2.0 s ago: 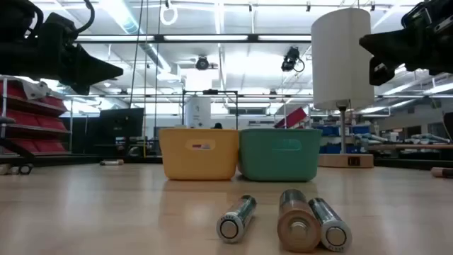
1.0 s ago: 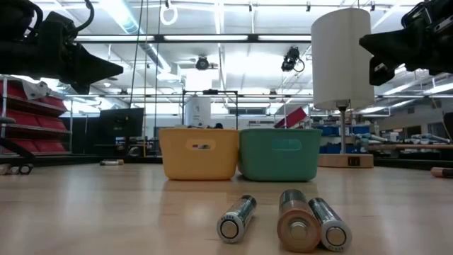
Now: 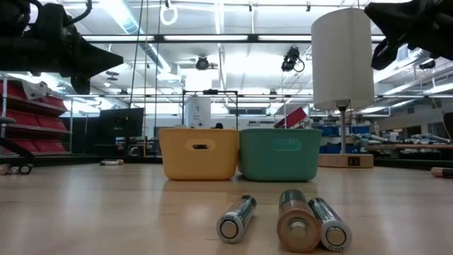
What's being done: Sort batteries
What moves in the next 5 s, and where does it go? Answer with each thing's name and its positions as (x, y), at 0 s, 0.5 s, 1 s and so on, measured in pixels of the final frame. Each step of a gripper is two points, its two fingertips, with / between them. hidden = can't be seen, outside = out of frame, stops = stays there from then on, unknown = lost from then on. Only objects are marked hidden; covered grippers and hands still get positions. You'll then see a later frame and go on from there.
robot's left gripper: (123, 61)/(123, 60) (125, 72)/(125, 71) (126, 74)/(127, 74) (126, 86)/(127, 86) (150, 106)/(153, 105) (196, 122)/(199, 121) (214, 145)/(217, 145) (222, 142)/(226, 143) (229, 148)/(233, 148) (229, 155)/(232, 157) (227, 158)/(231, 160)
robot's right gripper: (367, 8)/(366, 9) (350, 39)/(349, 40) (345, 90)/(346, 91) (334, 98)/(337, 100) (328, 107)/(332, 109) (325, 116)/(329, 118) (308, 115)/(312, 117) (301, 127)/(305, 128) (291, 121)/(296, 121) stops

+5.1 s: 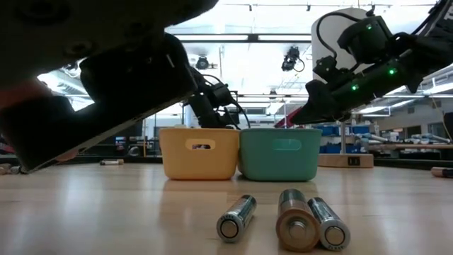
robot's left gripper: (226, 158)/(230, 160) (223, 163)/(226, 164) (224, 164)/(225, 164) (223, 146)/(224, 146) (193, 132)/(193, 131) (196, 124)/(196, 122) (203, 139)/(202, 137) (192, 136)/(191, 134) (173, 109)/(174, 107) (131, 138)/(135, 139) (120, 149)/(126, 151)

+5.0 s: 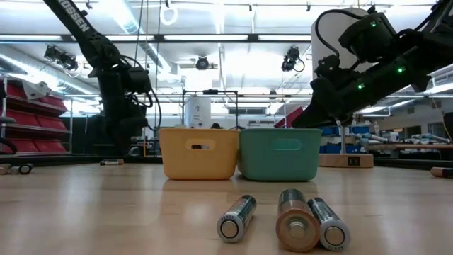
black and copper battery: (113, 161) (113, 161) (113, 161) (114, 161) (114, 161) (152, 136) (188, 112) (204, 103) hidden hidden hidden
slim silver and black battery: (110, 163) (108, 163) (106, 164) (114, 164) (121, 164) (129, 165) (136, 166) (141, 166) (140, 166) (137, 166) (136, 166)
robot's left gripper: (120, 149)/(126, 151) (116, 152)/(122, 153) (112, 160)/(119, 162) (115, 164)/(119, 165) (117, 162)/(120, 163) (152, 142)/(154, 142) (201, 107)/(201, 105) (211, 120)/(210, 118) (212, 131)/(211, 128) (191, 125)/(191, 124) (148, 140)/(149, 140)

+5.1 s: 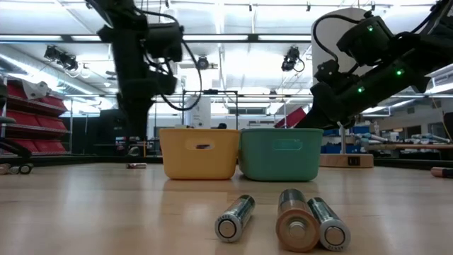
robot's left gripper: (139, 139)/(141, 139) (67, 154)/(71, 153) (52, 163)/(61, 164) (33, 160)/(37, 165) (36, 160)/(38, 166) (18, 174)/(18, 179) (22, 174)/(19, 178) (54, 162)/(51, 163) (162, 119)/(159, 112) (185, 135)/(183, 131) (179, 133)/(175, 129)
robot's right gripper: (295, 130)/(300, 131) (290, 120)/(294, 120) (282, 97)/(286, 98) (282, 98)/(286, 99) (282, 98)/(286, 99) (282, 100)/(287, 101) (282, 100)/(287, 101) (282, 100)/(287, 101) (286, 111)/(291, 113) stops

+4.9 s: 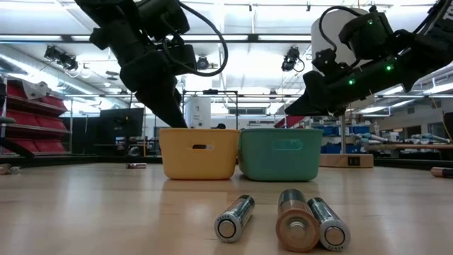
copper-topped battery: (4, 169) (4, 169) (4, 169) (4, 169) (4, 169) (4, 169) (4, 169) (4, 169) (45, 149) (133, 125) (185, 119)
robot's left gripper: (186, 134)/(183, 130) (109, 127)/(99, 125) (35, 140)/(23, 148) (7, 145)/(0, 150) (3, 158)/(8, 162) (5, 164)/(1, 172) outside outside (33, 147)/(32, 146) (158, 117)/(157, 108) (191, 126)/(188, 120)
robot's right gripper: (286, 112)/(291, 113) (287, 115)/(292, 116) (288, 117)/(293, 118) (288, 117)/(293, 118) (288, 117)/(293, 117) (287, 116)/(292, 117) (288, 117)/(292, 117) (288, 117)/(292, 117) (288, 119)/(293, 120) (290, 121)/(295, 123) (287, 116)/(293, 119)

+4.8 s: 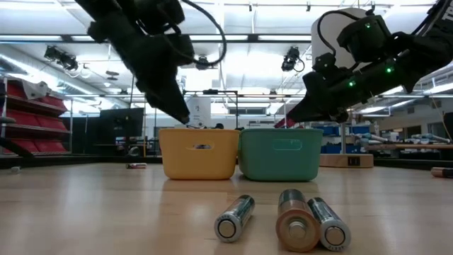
robot's left gripper: (188, 123)/(188, 116) (191, 126)/(188, 119) (138, 113)/(127, 106) (12, 96)/(23, 81) outside outside outside outside outside outside outside
robot's right gripper: (287, 116)/(293, 119) (288, 116)/(293, 119) (289, 117)/(294, 119) (289, 117)/(294, 119) (285, 107)/(290, 107) (283, 103)/(287, 103) (283, 103)/(287, 103) stops

